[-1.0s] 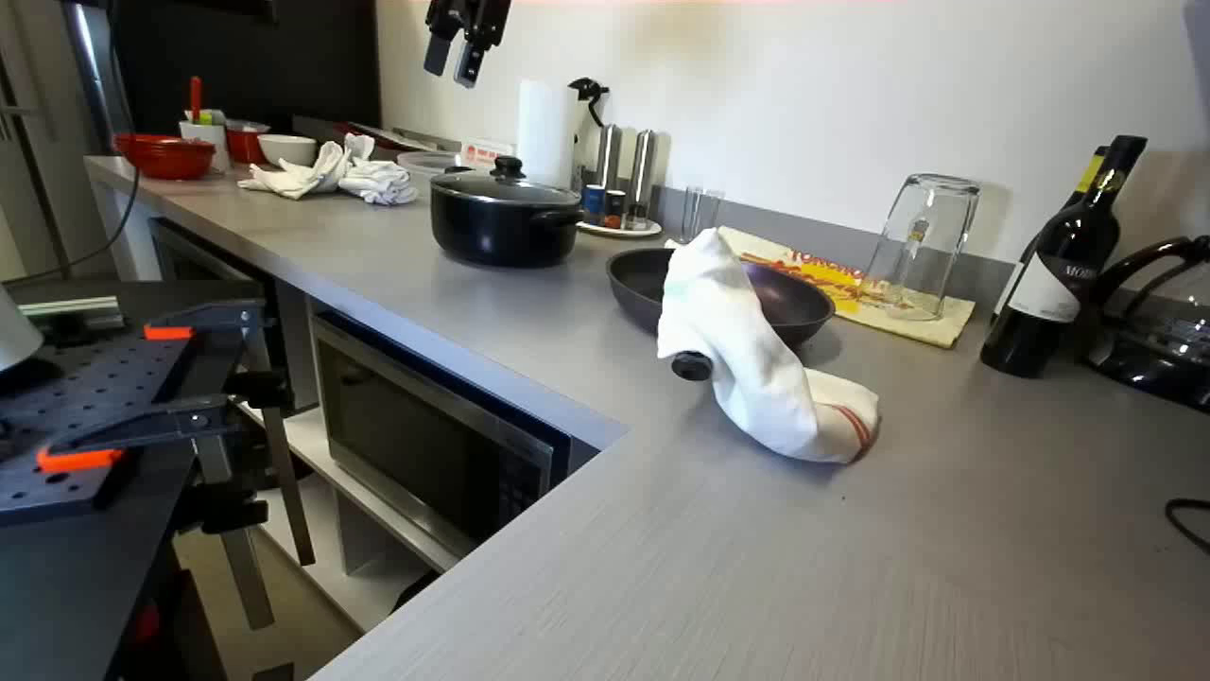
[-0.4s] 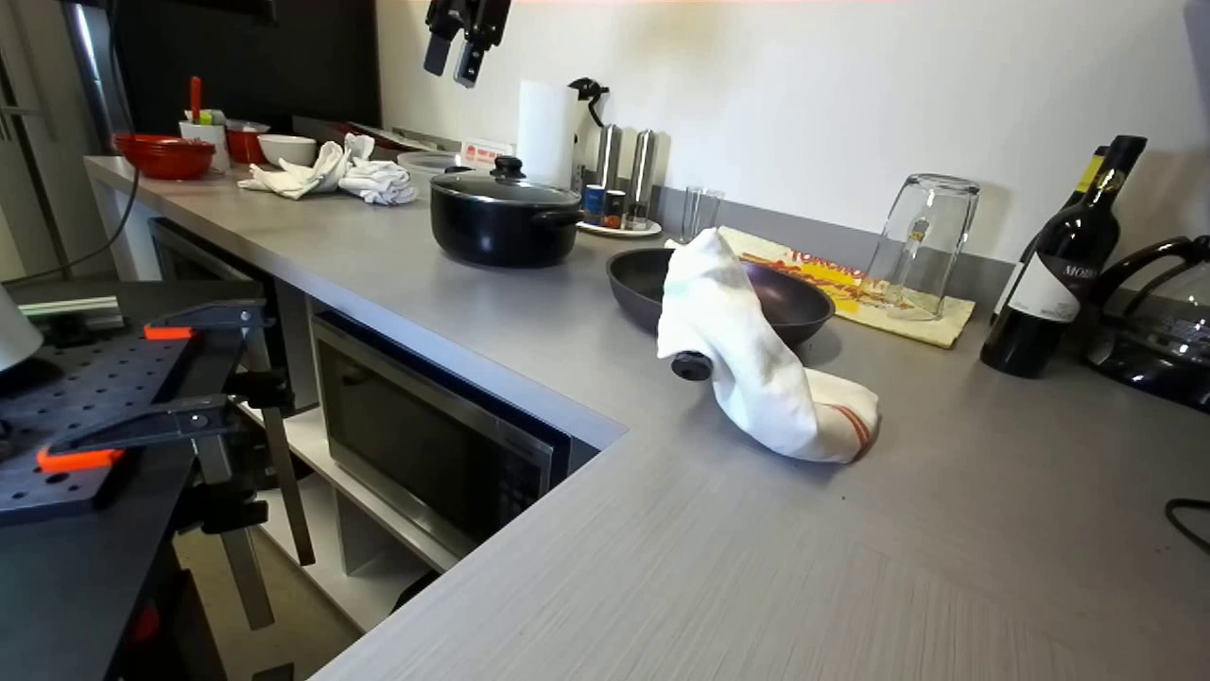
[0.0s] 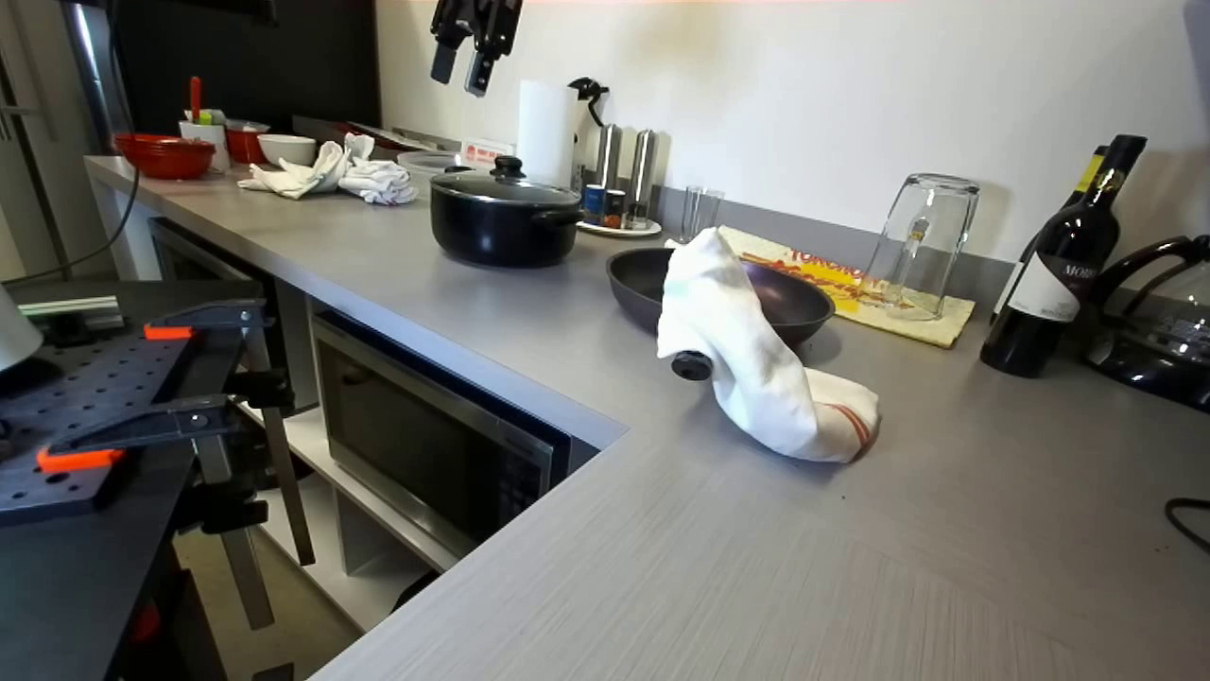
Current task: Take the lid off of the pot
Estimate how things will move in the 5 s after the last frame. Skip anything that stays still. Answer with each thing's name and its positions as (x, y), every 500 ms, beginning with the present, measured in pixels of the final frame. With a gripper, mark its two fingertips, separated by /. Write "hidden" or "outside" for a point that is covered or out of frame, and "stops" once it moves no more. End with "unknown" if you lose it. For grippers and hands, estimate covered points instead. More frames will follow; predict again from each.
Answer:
glass pot lid with black knob: (505, 185) (505, 185) (505, 185) (505, 185) (506, 185) (501, 182) (499, 176) (501, 160) (516, 154) (532, 162) (533, 155)
gripper: (475, 97)/(442, 87) (486, 118)/(444, 106) (488, 121)/(441, 111) (507, 152)/(459, 141) (517, 165)/(472, 154) (513, 168)/(490, 162) (512, 167)/(488, 161) (511, 143)/(487, 138) (529, 136)/(505, 131) (547, 149)/(522, 141) (549, 140)/(523, 130)

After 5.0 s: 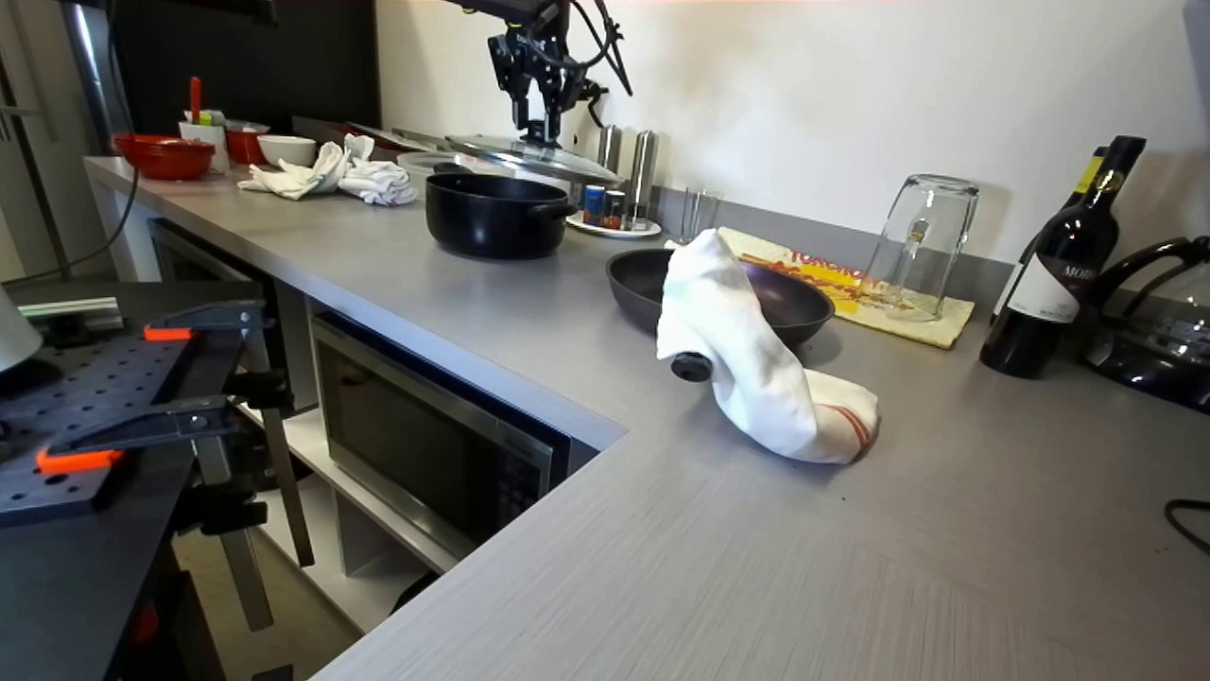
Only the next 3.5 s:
glass pot lid with black knob: (533, 155) (505, 182) (489, 212) (474, 242) (477, 275) (495, 291) stops
gripper: (549, 140)/(523, 130) (521, 163)/(496, 150) (497, 193)/(473, 179) (487, 222)/(465, 206) (490, 259)/(469, 243) (502, 274)/(481, 257) (511, 272)/(485, 252) (521, 257)/(477, 227)

